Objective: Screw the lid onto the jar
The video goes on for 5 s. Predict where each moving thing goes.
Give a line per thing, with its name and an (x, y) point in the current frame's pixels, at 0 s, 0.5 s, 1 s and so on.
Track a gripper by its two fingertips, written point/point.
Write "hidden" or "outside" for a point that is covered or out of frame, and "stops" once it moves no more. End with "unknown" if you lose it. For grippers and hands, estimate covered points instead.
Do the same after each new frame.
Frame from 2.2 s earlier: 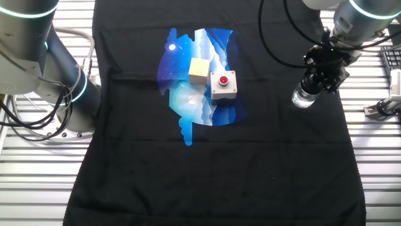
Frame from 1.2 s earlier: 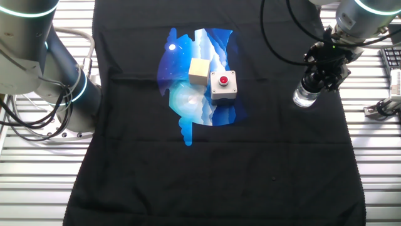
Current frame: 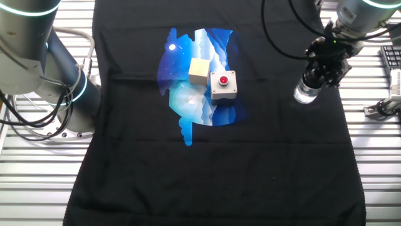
clear glass jar: (308, 90) (308, 87) (308, 83) stops
black lid: (316, 77) (316, 73) (316, 70) stops
gripper: (311, 70)/(323, 82) (312, 66)/(323, 78) (312, 62)/(323, 75) stops

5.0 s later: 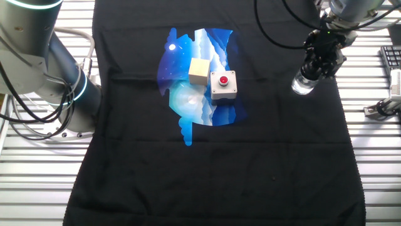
gripper: (310, 62)/(321, 75) (308, 60)/(323, 75) (306, 58)/(326, 76) (305, 57)/(328, 76) (303, 61)/(329, 71) (300, 64)/(330, 66) (300, 67)/(330, 63) stops

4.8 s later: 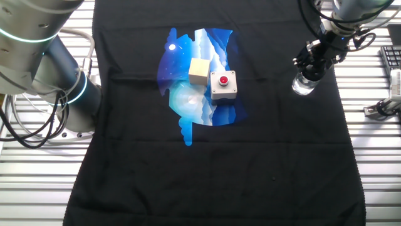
gripper: (300, 70)/(328, 63) (301, 70)/(327, 64) (303, 69)/(326, 65) (305, 69)/(325, 65) (305, 69)/(325, 65) (305, 69)/(325, 66) (305, 69)/(325, 67) (305, 70)/(325, 68) (305, 69)/(326, 69) stops

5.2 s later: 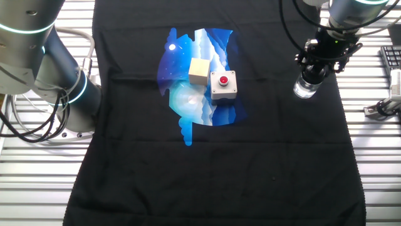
gripper: (305, 68)/(325, 72) (305, 68)/(325, 72) (305, 68)/(325, 73) (305, 68)/(325, 73) (305, 68)/(326, 73) (305, 68)/(325, 73) (305, 68)/(325, 74) (305, 69)/(325, 76) (307, 70)/(326, 78) (309, 69)/(325, 80) (310, 69)/(324, 82)

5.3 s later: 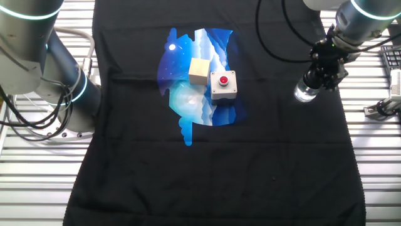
gripper: (311, 68)/(323, 83) (313, 68)/(322, 84) (314, 68)/(321, 85) (314, 68)/(321, 85) (314, 68)/(321, 85) (314, 68)/(322, 86) (314, 67)/(325, 90) (315, 65)/(328, 90) (315, 48)/(328, 77) (290, 61)/(298, 79) (278, 75)/(285, 82)

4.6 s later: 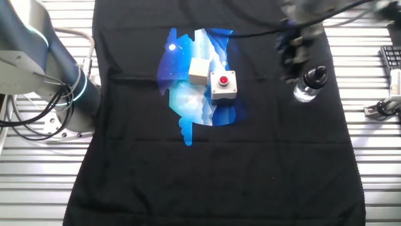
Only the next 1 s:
gripper: (284, 65)/(291, 80) (277, 78)/(284, 83) (273, 80)/(281, 83)

